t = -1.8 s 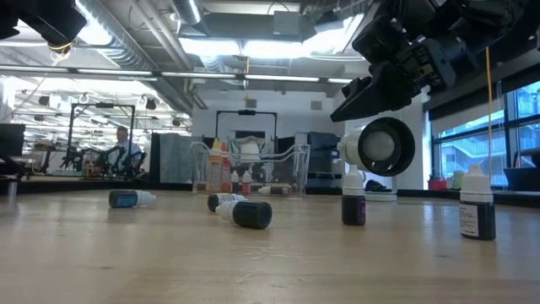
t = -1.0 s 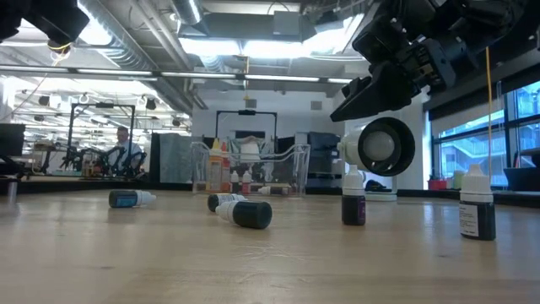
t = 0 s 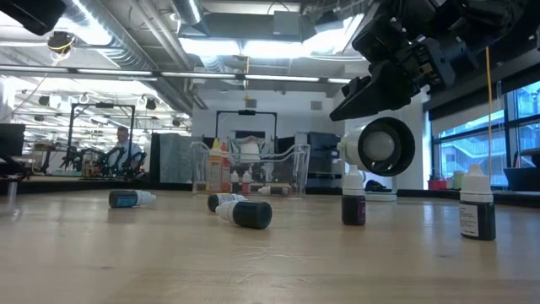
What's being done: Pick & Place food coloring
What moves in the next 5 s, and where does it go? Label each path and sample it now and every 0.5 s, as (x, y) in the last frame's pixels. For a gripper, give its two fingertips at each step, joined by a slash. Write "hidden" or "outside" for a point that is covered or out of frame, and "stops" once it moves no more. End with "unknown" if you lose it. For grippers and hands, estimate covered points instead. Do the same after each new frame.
large red food coloring bottle: hidden hidden hidden hidden (57, 155) (156, 108) (217, 102) (219, 124) (211, 151) (206, 167) (206, 168)
robot's left gripper: outside outside outside outside (33, 118)/(36, 120) (151, 91)/(154, 91) (218, 76)/(221, 75) (215, 120)/(219, 121) (207, 137)/(210, 138) (204, 151)/(208, 152) (204, 151)/(208, 152)

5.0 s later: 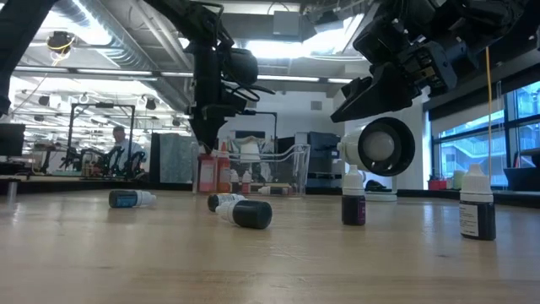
black dropper bottle with white label: (477, 204) (477, 204) (477, 204) (477, 204) (477, 204) (477, 204) (475, 204) (434, 173) (347, 115) (279, 99) (276, 155)
robot's left gripper: (204, 151)/(208, 152) (204, 137)/(208, 138) (234, 80)/(236, 74) (233, 12)/outside (233, 9)/outside (233, 11)/outside (233, 11)/outside (233, 15)/(228, 3) (233, 15)/(228, 4) (233, 16)/(229, 5) (232, 31)/(232, 23)
robot's right gripper: (342, 116)/(333, 119) (342, 116)/(333, 119) (368, 102)/(351, 109) (410, 60)/(373, 82) (476, 135)/(410, 150) (488, 186)/(430, 190) (483, 189)/(442, 191) (467, 186)/(449, 188) (316, 83)/(313, 85) (278, 100)/(279, 100) (276, 155)/(277, 155)

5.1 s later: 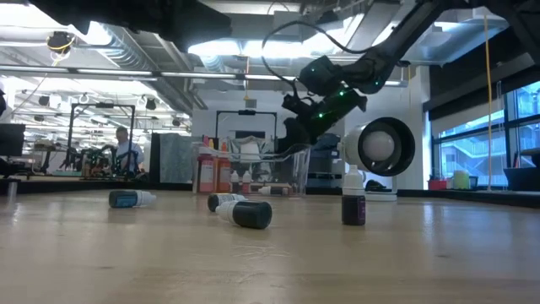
black dropper bottle with white label: (276, 166) (272, 178) (270, 181) stops
dropper bottle with teal label: (131, 199) (131, 199) (131, 199) (131, 199) (131, 199) (131, 199) (131, 199) (131, 199) (132, 199) (153, 182) (267, 111)
robot's left gripper: (232, 31)/(232, 23) (232, 31)/(232, 23) (233, 31)/(232, 23) (232, 32)/(232, 23) (222, 58)/(216, 45) (175, 141)/(177, 131) (143, 188)/(151, 186) (126, 205)/(129, 206) (126, 205)/(128, 207) (147, 189)/(149, 188) (268, 113)/(273, 111)
robot's right gripper: (275, 157)/(277, 157) (275, 158)/(278, 158) (284, 80)/(282, 84) (346, 89)/(340, 93) (343, 90)/(338, 93) (343, 90)/(338, 93) (344, 91)/(338, 94) (344, 91)/(338, 94) (344, 91)/(338, 94) (342, 88)/(337, 91) (341, 87)/(336, 90)

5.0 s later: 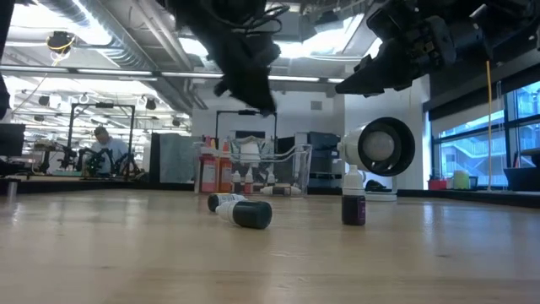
dropper bottle with teal label: (267, 111) (278, 133) (278, 157) (279, 167) (282, 182) (283, 187) stops
dropper bottle with purple label: (354, 198) (354, 198) (354, 198) (354, 198) (354, 198) (354, 198) (354, 198) (353, 197) (309, 117) (293, 108) (295, 137)
robot's left gripper: (268, 113)/(273, 111) (280, 133)/(285, 132) (280, 159)/(286, 158) (283, 159)/(289, 158) (300, 134)/(307, 132) (301, 44)/(304, 37) (284, 9)/outside (283, 10)/outside (283, 12)/(284, 3) (274, 16)/(276, 7) (272, 21)/(274, 13)
robot's right gripper: (341, 87)/(336, 90) (342, 88)/(336, 91) (343, 91)/(337, 94) (355, 86)/(347, 90) (361, 77)/(348, 84) (365, 100)/(334, 112) (358, 166)/(327, 167) (358, 191)/(338, 191) (308, 93)/(303, 95) (284, 95)/(285, 94) (295, 140)/(296, 140)

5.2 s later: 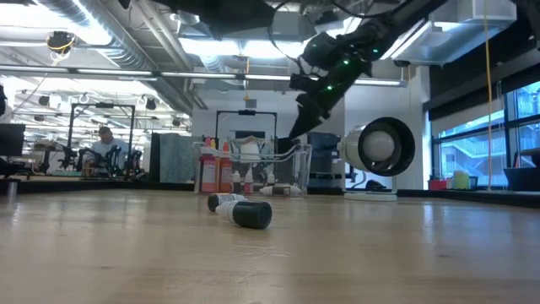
dropper bottle with purple label: (294, 144) (286, 166) (286, 167) (286, 168) (288, 176) (289, 182) hidden hidden hidden (289, 182) (289, 182)
dark dropper bottle with white and yellow label: (227, 203) (227, 203) (227, 203) (227, 203) (227, 203) (227, 203) (231, 200) (239, 194) (248, 170) (272, 134) (285, 146)
robot's left gripper: (272, 21)/(274, 14) (272, 23)/(274, 16) (272, 23)/(274, 16) (272, 23)/(274, 16) (272, 23)/(274, 16) (260, 12)/(260, 4) outside stops
robot's right gripper: (290, 137)/(292, 137) (285, 161)/(287, 161) (285, 161)/(288, 161) (285, 161)/(288, 161) (285, 157)/(289, 157) (256, 93)/(253, 99) (233, 139)/(223, 138) (228, 209)/(218, 204) (236, 182)/(232, 181) (268, 120)/(269, 118) (281, 153)/(283, 152)

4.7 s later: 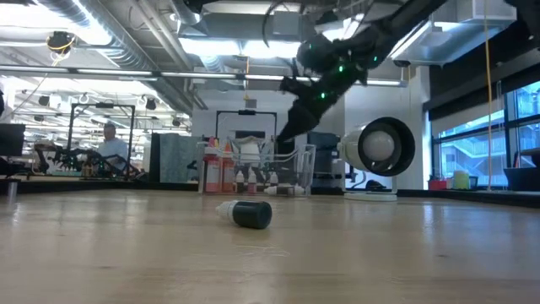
dark dropper bottle with white and yellow label: (284, 138) (285, 152) (285, 167) (285, 182) stops
robot's left gripper: outside outside outside outside outside outside outside (141, 41)/outside (82, 41)/outside (24, 55)/outside outside
robot's right gripper: (277, 141)/(278, 139) (282, 153)/(284, 153) (283, 156)/(285, 156) (283, 133)/(286, 133) (306, 110)/(299, 114) (314, 106)/(304, 109) (315, 109)/(305, 112) (313, 120)/(306, 121) stops

